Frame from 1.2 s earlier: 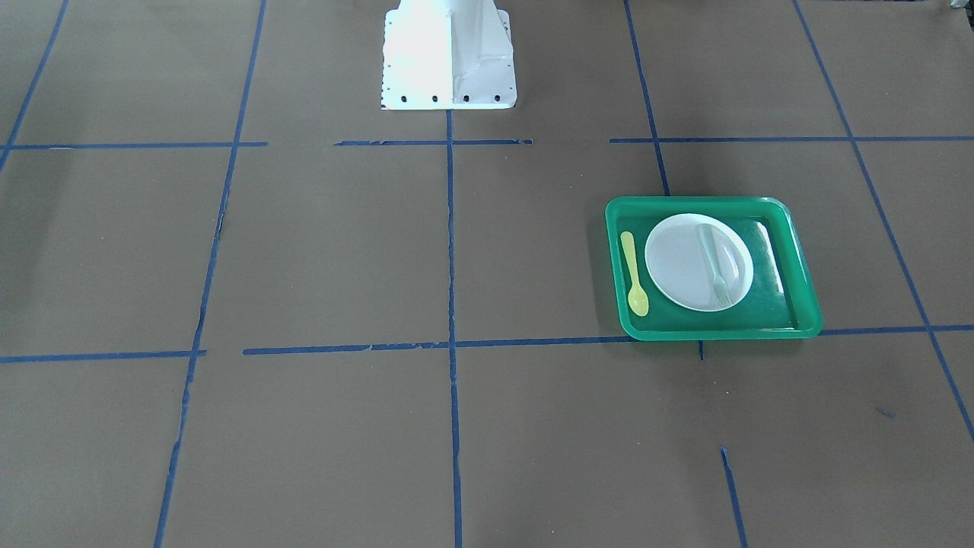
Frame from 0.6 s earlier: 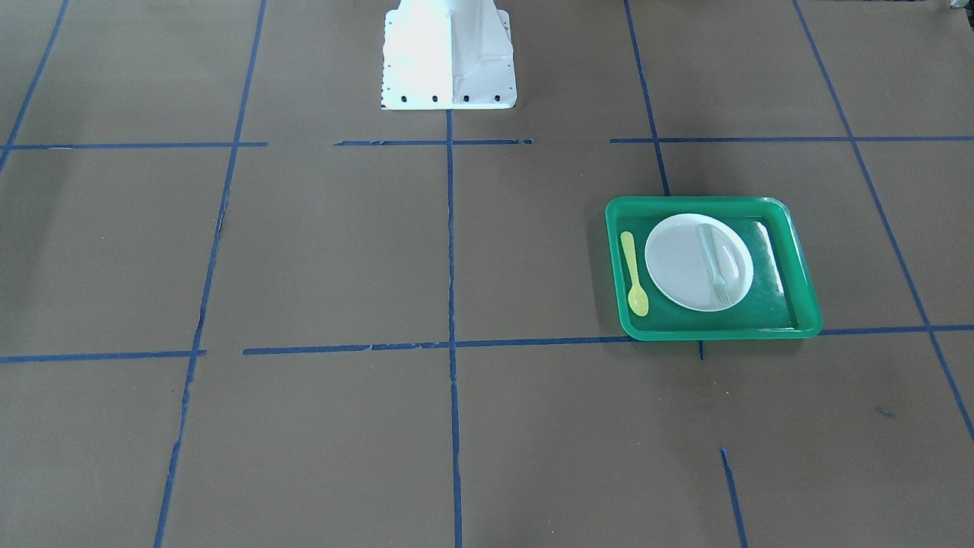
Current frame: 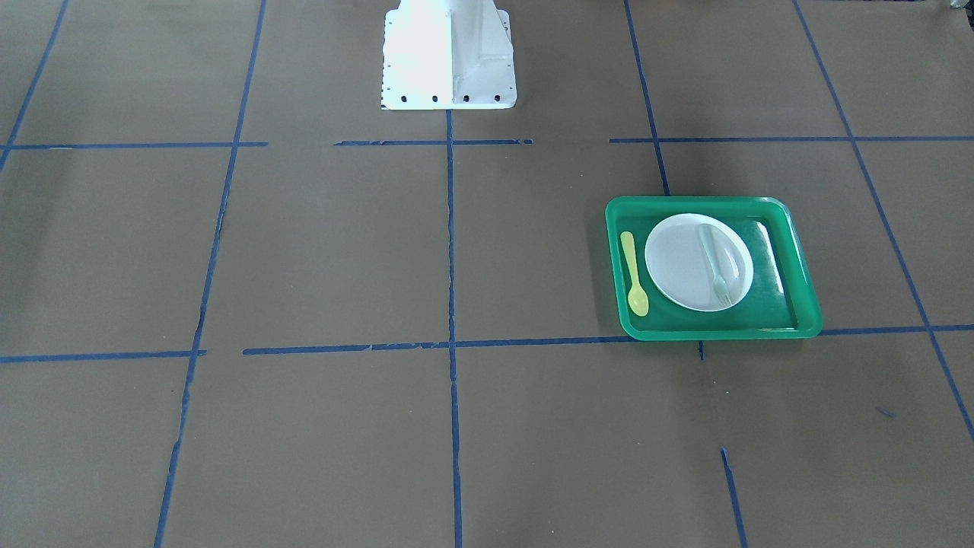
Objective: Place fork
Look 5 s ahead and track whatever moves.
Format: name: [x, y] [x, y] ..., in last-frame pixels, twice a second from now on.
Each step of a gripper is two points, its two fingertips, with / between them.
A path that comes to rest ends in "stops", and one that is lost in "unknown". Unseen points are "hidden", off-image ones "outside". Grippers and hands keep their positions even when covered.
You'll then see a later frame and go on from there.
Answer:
pale green plastic fork: [714, 265] [714, 265] [714, 265] [714, 265] [714, 265] [714, 265] [714, 265] [715, 264] [720, 261] [726, 260] [744, 265]
robot's left gripper: outside [963, 203]/[913, 189] [827, 227]/[779, 220] [751, 247]/[707, 244] [736, 261]/[696, 259] [731, 264]/[695, 263] [729, 265]/[697, 265] [720, 266]/[703, 266] [716, 265]/[709, 264] [734, 253]/[726, 252] [768, 250]/[760, 249]

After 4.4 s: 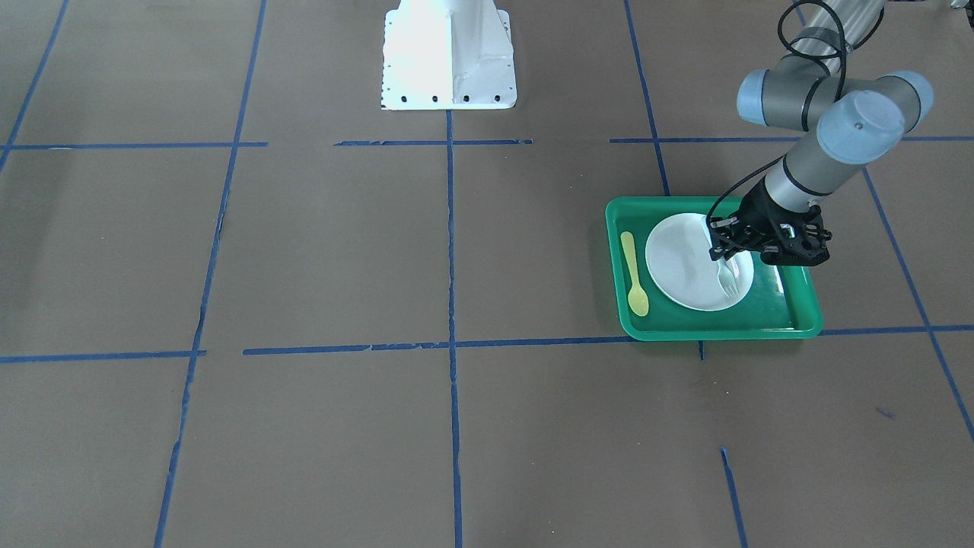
pale green plastic fork: [723, 259] [741, 264] [759, 270] [767, 273] stops
robot's left gripper: [725, 255]/[718, 255] [766, 249]/[758, 248] [765, 262]/[757, 262] [766, 275]/[759, 275] [780, 277]/[763, 276] [826, 275]/[807, 274] outside/[969, 250] outside outside outside outside

